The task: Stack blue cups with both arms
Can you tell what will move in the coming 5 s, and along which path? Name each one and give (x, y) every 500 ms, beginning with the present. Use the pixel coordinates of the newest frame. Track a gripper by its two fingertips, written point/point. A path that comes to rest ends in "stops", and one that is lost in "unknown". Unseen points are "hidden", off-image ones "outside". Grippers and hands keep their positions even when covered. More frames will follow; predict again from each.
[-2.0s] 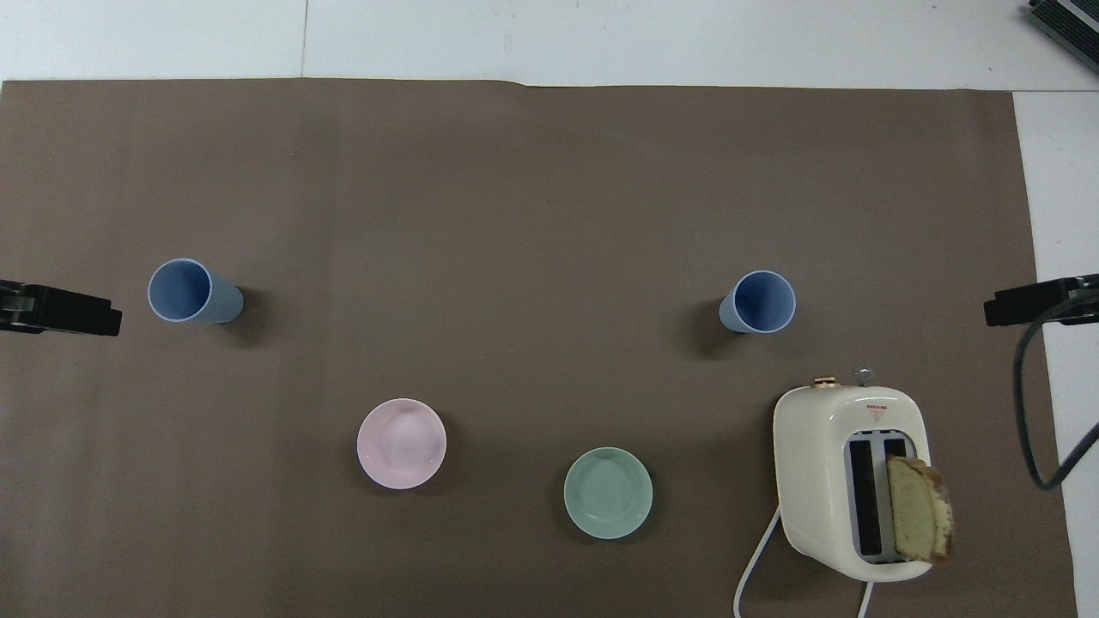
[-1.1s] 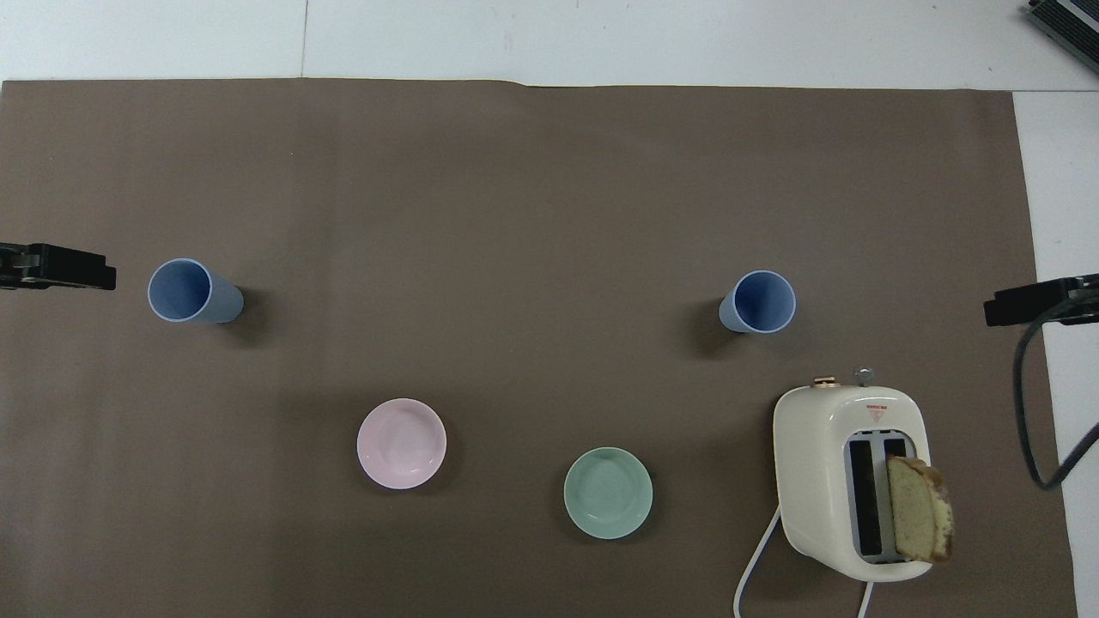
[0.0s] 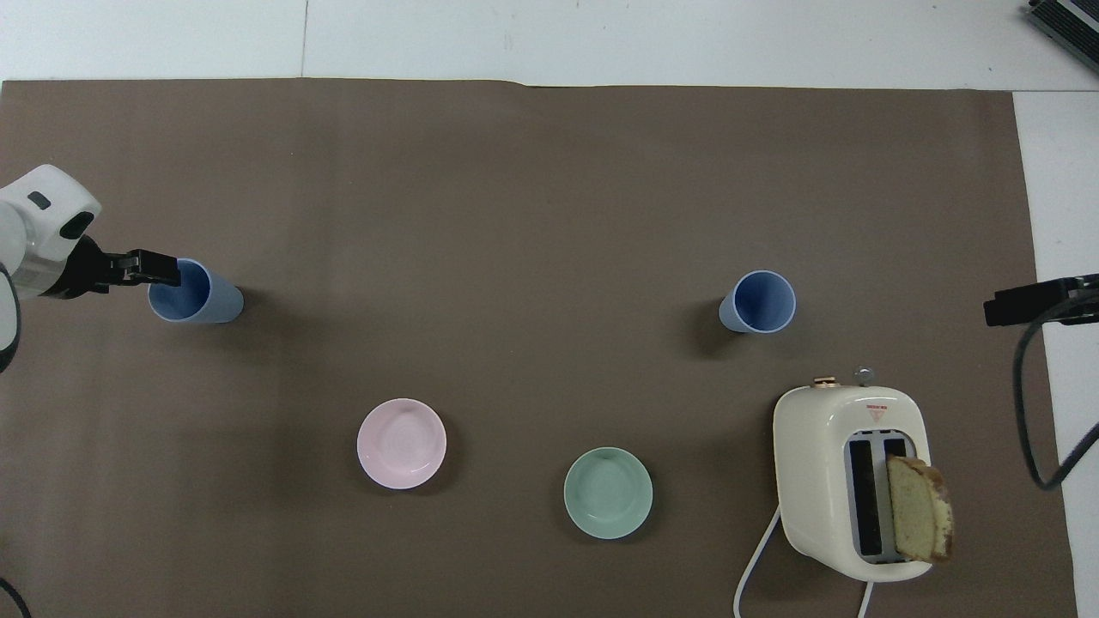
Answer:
blue cup: (194, 292) (194, 291) (199, 285) (212, 223) (369, 228) (464, 261) (514, 294) (510, 304) stops
robot's left gripper: (165, 282)/(96, 289) (172, 289)/(108, 297) (163, 292)/(157, 293) (157, 235)/(154, 236) (332, 238)/(329, 239) (433, 268)/(430, 268) (484, 299)/(481, 300) (481, 306)/(477, 307) (464, 269)/(417, 279) (328, 260)/(251, 269) (215, 291)/(133, 288)
robot's right gripper: (1094, 304)/(994, 312) (1094, 304)/(994, 312) (1094, 304)/(994, 312) (1094, 304)/(994, 312) (1094, 304)/(994, 312) (1094, 304)/(994, 312) (1094, 304)/(994, 312) (1094, 304)/(994, 312) (1083, 326)/(984, 335) (1077, 334)/(979, 344) (939, 308)/(861, 318)

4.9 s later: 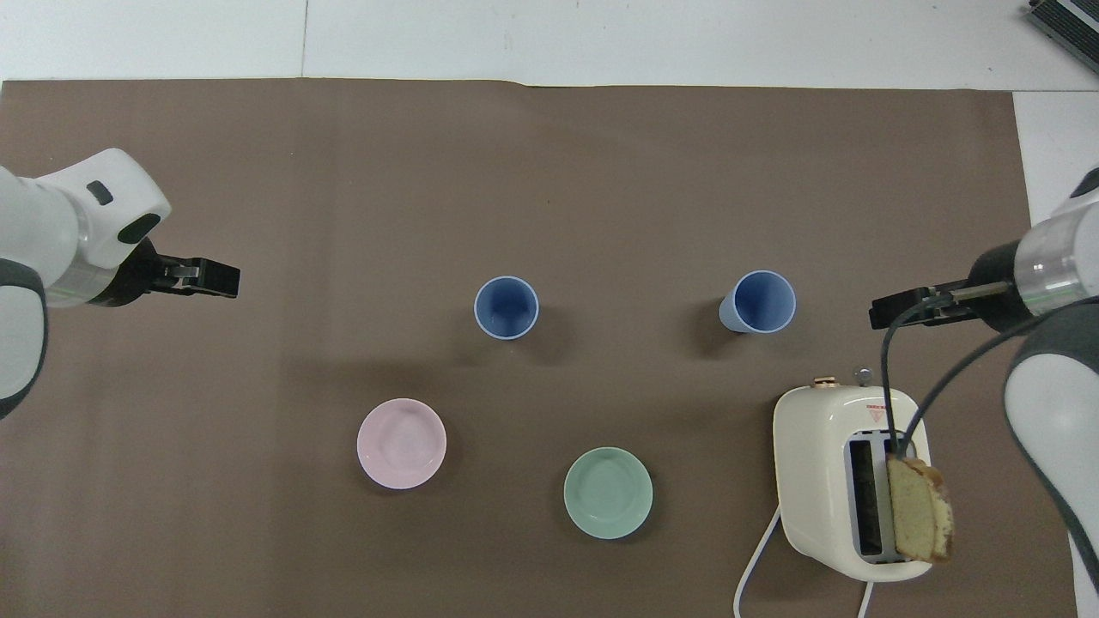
blue cup: (757, 302) (757, 302) (757, 302) (757, 305) (766, 304) (722, 274) (596, 286) (504, 296) (499, 304) (504, 315) (508, 314)
robot's left gripper: (230, 290)/(150, 287) (167, 292)/(72, 287) (113, 301)/(3, 295) (101, 306)/outside stops
robot's right gripper: (961, 308)/(879, 319) (860, 295)/(794, 304) (830, 304)/(768, 315) (804, 312)/(774, 318) (793, 303)/(790, 304) (760, 271)/(755, 271) (630, 284)/(625, 285) (537, 293)/(533, 293) (530, 297)/(525, 297) (540, 315)/(535, 315) (546, 314)/(542, 314)

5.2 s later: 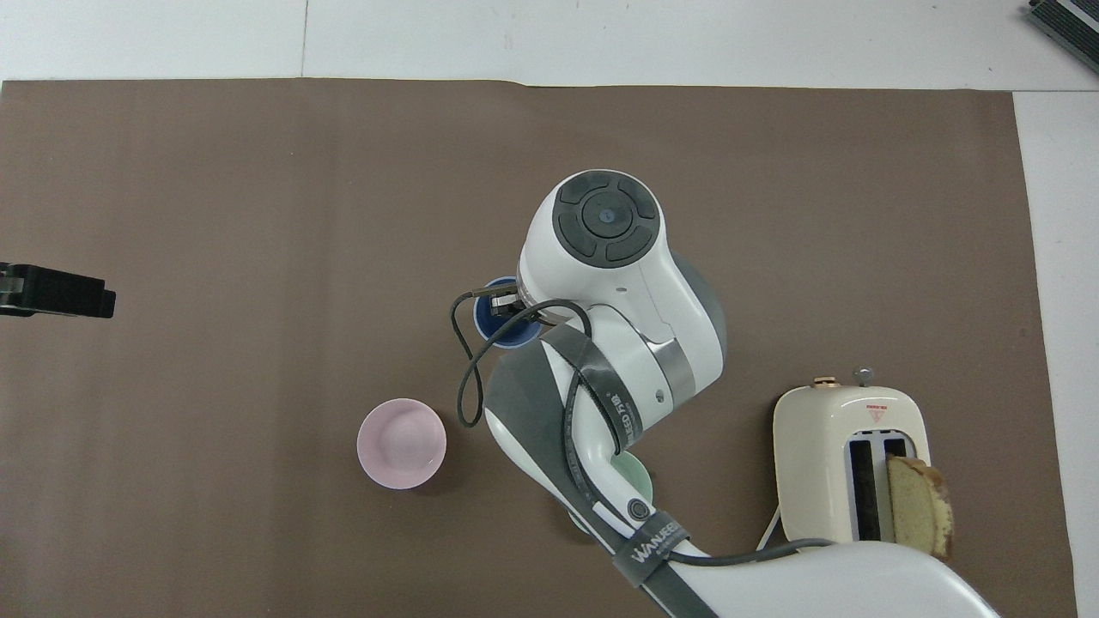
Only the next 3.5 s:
robot's right gripper: (544, 312)/(540, 313) (547, 318)/(539, 319) (574, 313)/(515, 319) (631, 284)/(558, 286) (850, 249)/(763, 249) (1021, 260)/(921, 263) outside/(1014, 268) (1078, 279)/(977, 279)

